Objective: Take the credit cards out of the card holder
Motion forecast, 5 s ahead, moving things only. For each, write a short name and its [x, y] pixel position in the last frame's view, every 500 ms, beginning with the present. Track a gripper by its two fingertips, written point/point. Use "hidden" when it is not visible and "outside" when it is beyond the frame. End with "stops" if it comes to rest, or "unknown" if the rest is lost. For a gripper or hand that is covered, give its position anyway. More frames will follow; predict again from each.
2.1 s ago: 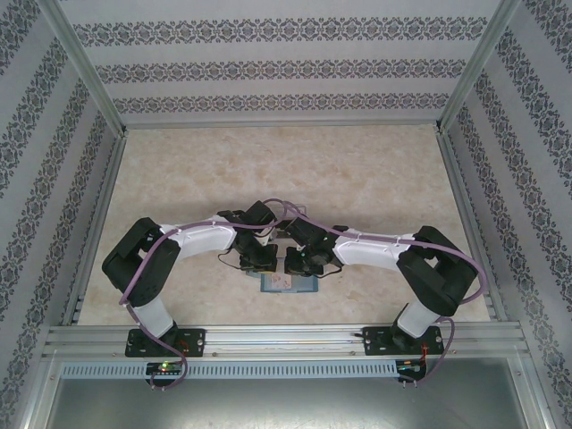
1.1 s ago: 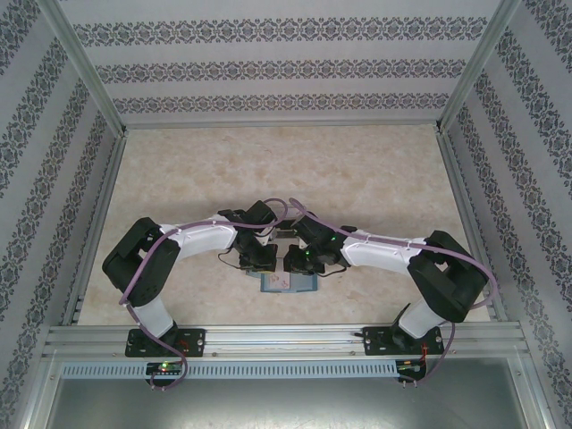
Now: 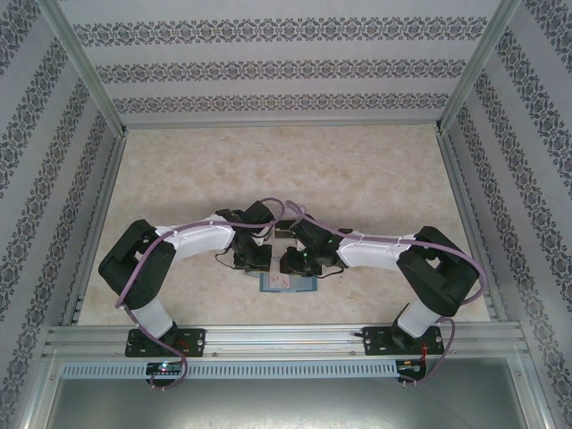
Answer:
robot's left gripper: [265, 270]/[267, 270] [264, 271]/[267, 271] [267, 271]/[270, 271] [268, 273]/[271, 273] [268, 273]/[271, 273] [270, 273]/[272, 273] stops
robot's right gripper: [283, 268]/[290, 269] [282, 267]/[292, 269] [283, 268]/[291, 269] [284, 268]/[290, 270] [286, 268]/[288, 269] [293, 266]/[294, 266] [296, 267]/[299, 268] [289, 267]/[293, 268] stops

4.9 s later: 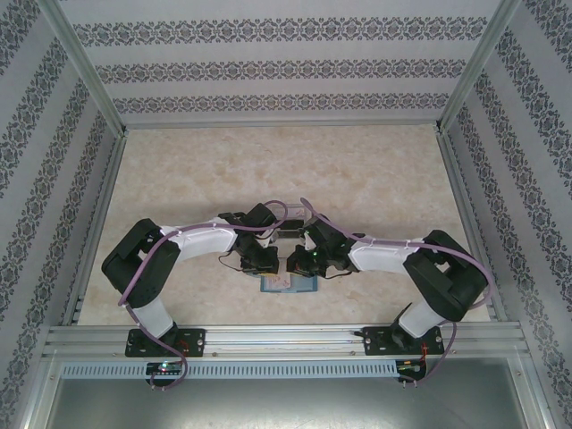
pink patterned credit card: [281, 273] [282, 273] [285, 273] [291, 272] [294, 272] [291, 272] [295, 271] [303, 269] hidden hidden [290, 209]
robot's left gripper: [273, 274]/[277, 274] [274, 273]/[277, 272] [272, 272]/[275, 272] [268, 272]/[271, 272] [262, 272]/[265, 272] [261, 269]/[265, 270] [261, 268]/[265, 269] [250, 261]/[254, 261] [230, 255]/[235, 254] [222, 247]/[229, 247] [216, 242]/[223, 241]
robot's right gripper: [287, 268]/[289, 269] [289, 266]/[291, 267] [293, 268]/[295, 268] [300, 266]/[301, 266] [304, 264]/[304, 264] [293, 266]/[297, 266] [295, 264]/[296, 264] [302, 256]/[303, 256] [313, 258]/[314, 257] [312, 229]/[312, 228] [296, 207]/[296, 207]

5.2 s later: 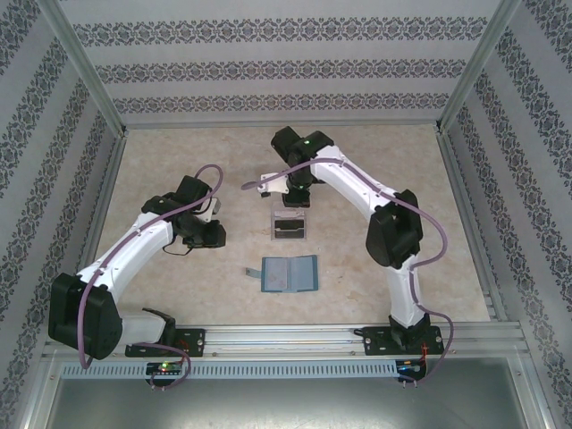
robot's left gripper: [216, 242]/[223, 241] [215, 241]/[222, 241] [214, 242]/[222, 241] [222, 246]/[229, 245] [246, 254]/[253, 253] [253, 273]/[256, 272] [252, 277]/[255, 277] stops
robot's right gripper: [291, 202]/[291, 202] [291, 206]/[291, 206] [292, 206]/[292, 201] [295, 202]/[297, 197] [295, 219]/[298, 217] [288, 239]/[292, 238] [273, 263]/[278, 263] [264, 271]/[272, 272] [268, 273]/[285, 272] [280, 272]/[301, 267] [293, 275]/[315, 268]

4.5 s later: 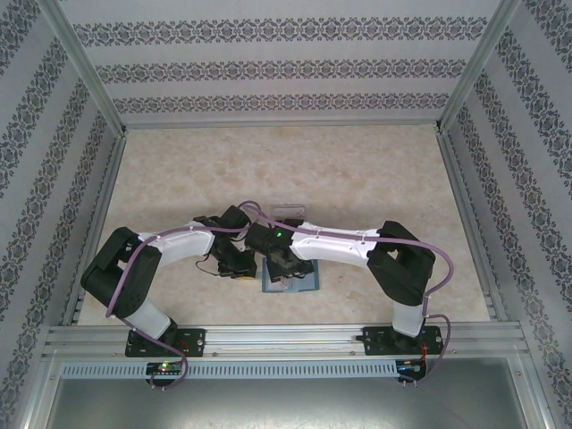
robot's left gripper: [252, 277]/[255, 277] [252, 277]/[255, 277] [252, 277]/[255, 277] [256, 273]/[259, 272] [267, 269]/[270, 269] [267, 273]/[269, 273] [267, 273]/[269, 273] [263, 276]/[265, 276] [269, 272]/[271, 272] stops
robot's right gripper: [280, 272]/[301, 267] [293, 275]/[315, 268] [303, 279]/[326, 272] [296, 280]/[319, 274] [297, 271]/[317, 267] [292, 269]/[307, 268] [298, 268]/[302, 268] [312, 272]/[314, 272] [313, 274]/[323, 273] [309, 267]/[318, 266] [282, 266]/[288, 266]

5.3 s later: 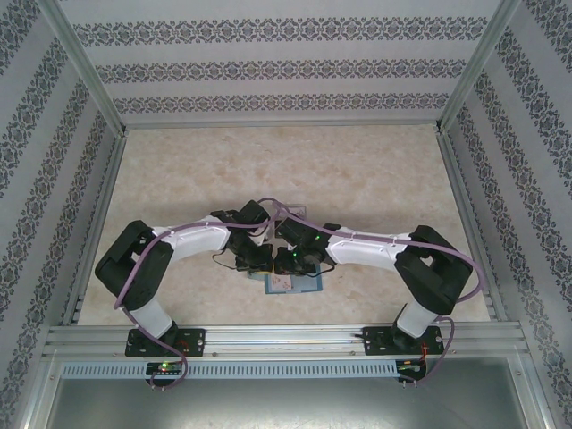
pink patterned credit card: [281, 275] [283, 275] [286, 275] [288, 275] [289, 275] [291, 274] [290, 274] [295, 273] [305, 274] [305, 272] [294, 244]
robot's left gripper: [271, 272]/[272, 271] [270, 273]/[272, 272] [272, 274]/[273, 274] [274, 274]/[275, 274] [277, 274]/[279, 274] [280, 275]/[282, 275] [280, 275]/[281, 275] [274, 274]/[276, 274] [273, 274]/[275, 274] [273, 266]/[277, 266] [255, 259]/[261, 258]
robot's right gripper: [279, 268]/[285, 269] [279, 270]/[289, 271] [280, 271]/[293, 271] [284, 272]/[298, 272] [286, 272]/[299, 273] [289, 271]/[297, 273] [294, 268]/[297, 269] [301, 268]/[303, 268] [310, 269]/[312, 270] [309, 263]/[309, 263] [301, 245]/[301, 244]

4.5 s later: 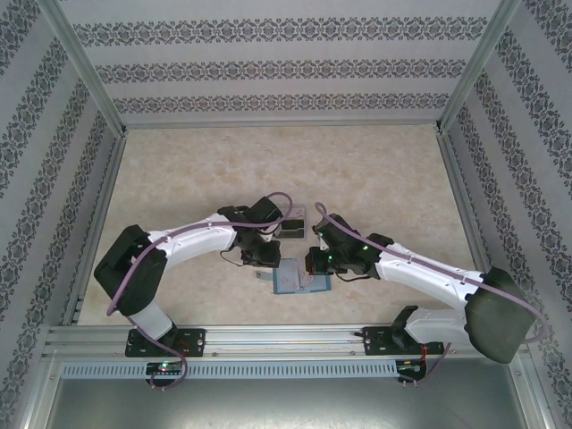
pink patterned credit card: [305, 272] [294, 244] [284, 217] [288, 210] stops
robot's left gripper: [273, 266]/[277, 266] [254, 258]/[260, 258] [243, 264]/[249, 264] [241, 264]/[248, 263] [239, 266]/[245, 265] [237, 265]/[244, 264] [237, 264]/[244, 263] [236, 264]/[243, 263] [239, 264]/[246, 263] [254, 259]/[259, 258] [270, 265]/[272, 265]
robot's right gripper: [308, 263]/[309, 263] [300, 244]/[301, 244] [297, 220]/[297, 219] [293, 204]/[293, 203] [292, 210]/[292, 210] [289, 204]/[289, 203] [291, 206]/[291, 205] [292, 213]/[292, 209] [297, 202]/[298, 197] [301, 203]/[304, 199] [296, 229]/[301, 229]

